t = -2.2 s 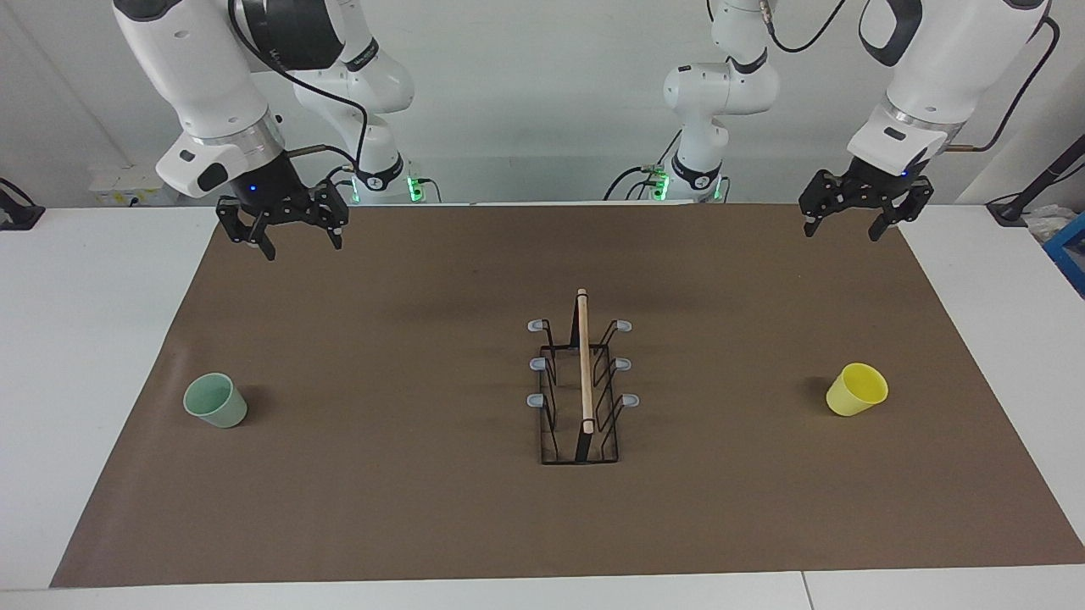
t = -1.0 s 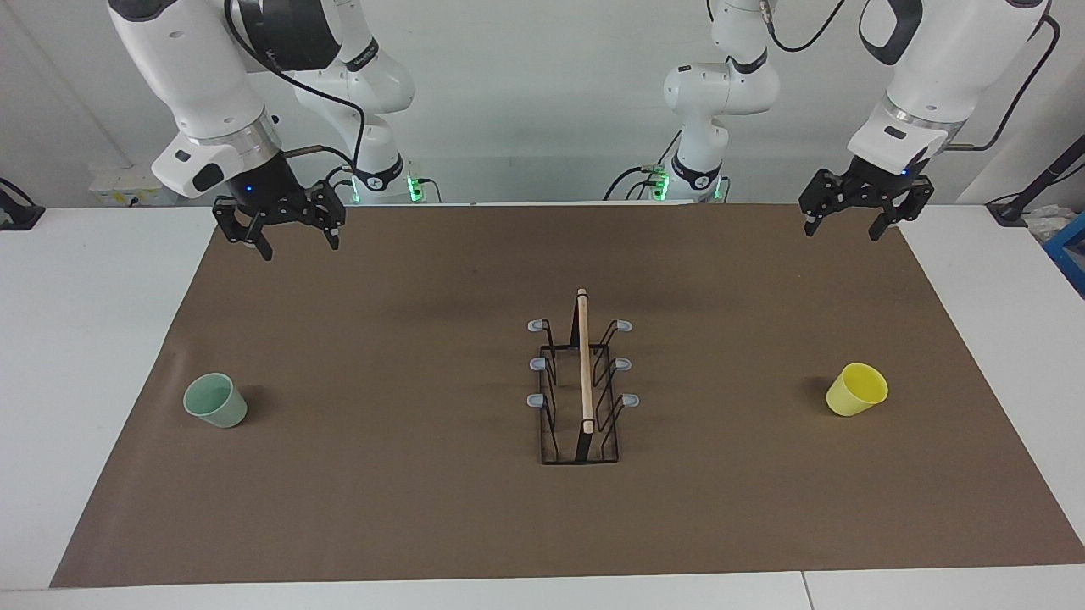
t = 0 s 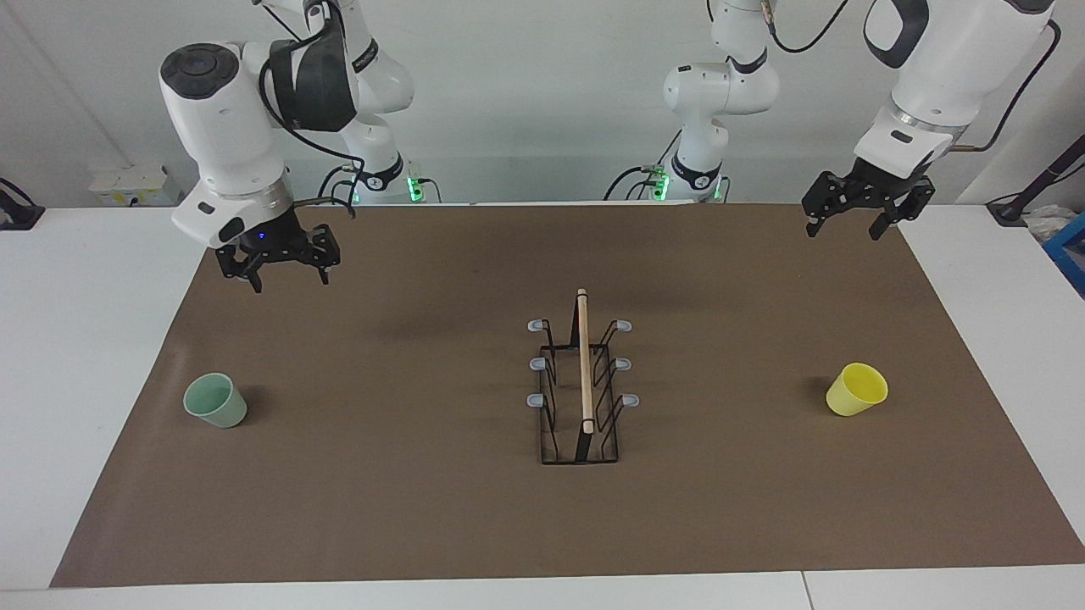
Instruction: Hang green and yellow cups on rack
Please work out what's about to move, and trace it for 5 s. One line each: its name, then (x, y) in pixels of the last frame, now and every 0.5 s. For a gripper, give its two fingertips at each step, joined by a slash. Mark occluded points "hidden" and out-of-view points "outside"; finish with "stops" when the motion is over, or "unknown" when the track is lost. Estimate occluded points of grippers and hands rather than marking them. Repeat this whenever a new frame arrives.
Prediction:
robot's left gripper: (815, 232)/(874, 234) (808, 240)/(861, 239) (825, 294)/(857, 276) (859, 342)/(866, 307) (906, 398)/(886, 353) (929, 418)/(899, 374) (909, 414)/(873, 375) (891, 406)/(851, 371) (880, 418)/(836, 388) (873, 421)/(829, 389) (859, 428)/(817, 398)
robot's right gripper: (261, 288)/(323, 281) (262, 313)/(320, 299) (247, 317)/(292, 287) (249, 350)/(277, 312) (266, 386)/(273, 343) (268, 405)/(276, 364) (238, 416)/(243, 376) (233, 427)/(229, 389) (227, 427)/(223, 389) (212, 423)/(211, 386) (208, 422)/(207, 393)

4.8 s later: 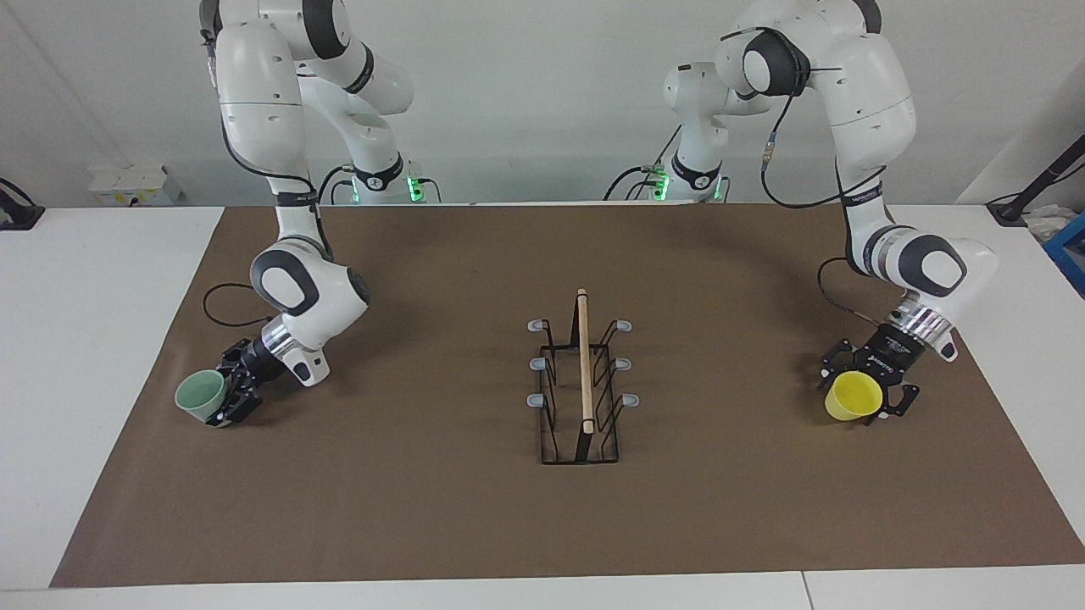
green cup: (205, 396) (202, 395) (203, 370) (238, 343) (311, 298) (357, 271) (421, 265) (491, 278) (533, 292) (544, 309) (546, 317)
yellow cup: (853, 396) (840, 401) (868, 398) (880, 403) (885, 381) (853, 329) (782, 305) (704, 320) (652, 338) (625, 335) (614, 334)
robot's left gripper: (867, 424)/(822, 392) (848, 431)/(817, 410) (883, 431)/(851, 408) (902, 442)/(877, 418) (900, 420)/(888, 397) (856, 359)/(865, 349) (773, 324)/(795, 323) (690, 342)/(716, 344) (636, 362)/(663, 366) (610, 354)/(637, 359) (600, 344)/(637, 349)
robot's right gripper: (210, 423)/(209, 386) (208, 421)/(207, 394) (211, 398)/(219, 370) (229, 364)/(246, 335) (313, 318)/(334, 288) (358, 297)/(379, 263) (412, 277)/(432, 242) (504, 289)/(523, 258) (531, 306)/(549, 278) (546, 324)/(563, 295) (547, 331)/(564, 303)

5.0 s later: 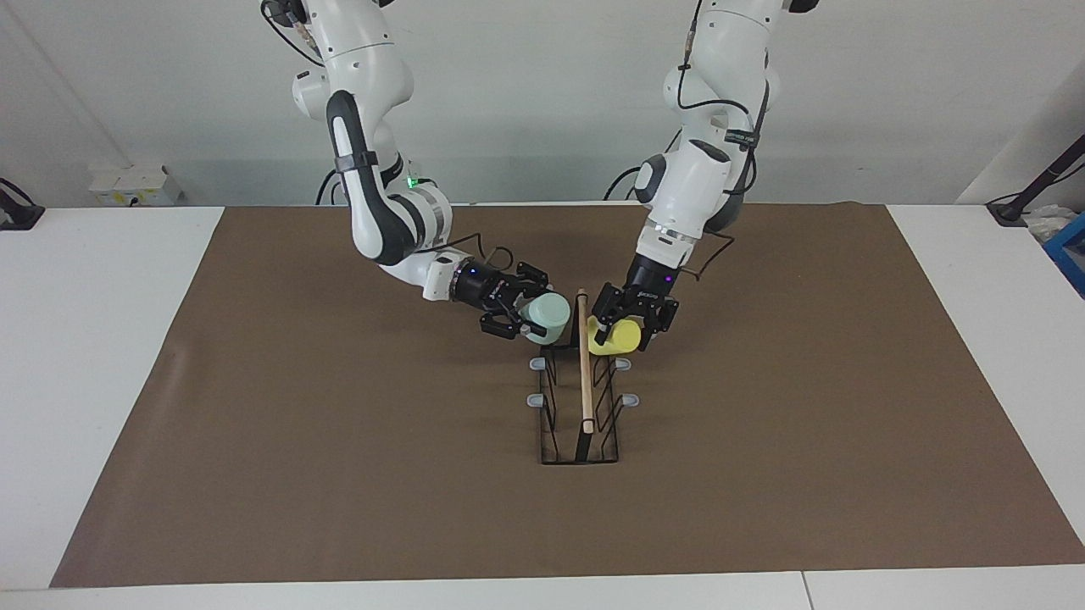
robot's left gripper: (601, 345)/(637, 350) (613, 320)/(653, 323) (667, 319)/(713, 321) (754, 308)/(806, 310) (817, 259)/(877, 263) (830, 230)/(893, 233) (829, 227)/(890, 231) stops
robot's right gripper: (547, 331)/(564, 303) (547, 341)/(563, 312) (543, 345)/(561, 313) (535, 352)/(557, 314) (513, 360)/(531, 324) (463, 356)/(477, 322) (411, 360)/(418, 323) (366, 313)/(380, 267) (306, 291)/(337, 245) (303, 264)/(349, 226) (315, 257)/(366, 228)

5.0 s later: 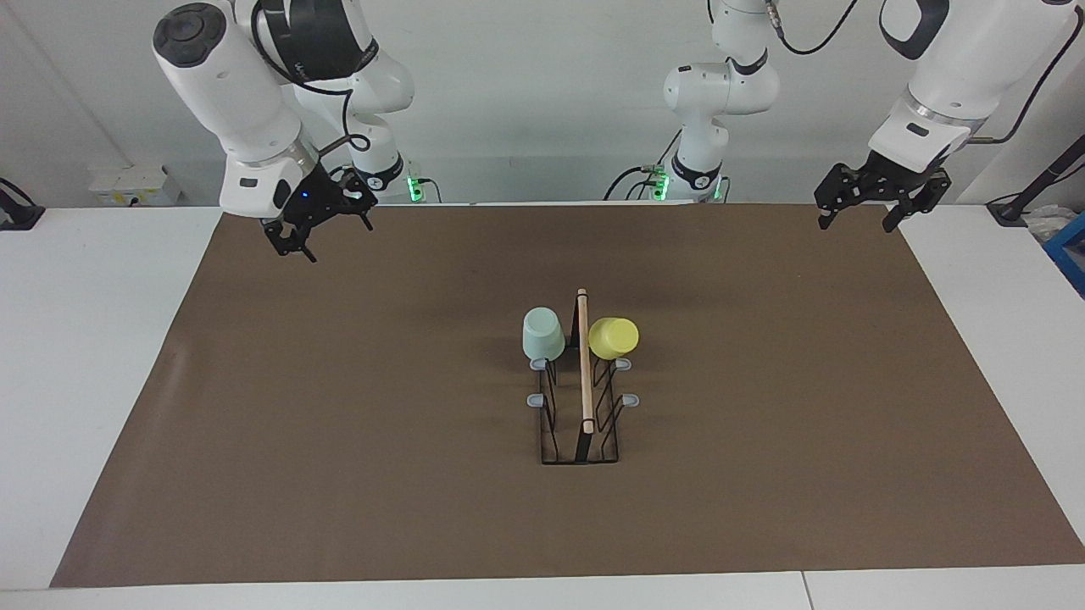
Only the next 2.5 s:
robot's right gripper: (316, 257)/(367, 228) (269, 262)/(325, 238) (275, 267)/(333, 246) (275, 265)/(334, 248) (273, 263)/(333, 250) (268, 259)/(329, 250)

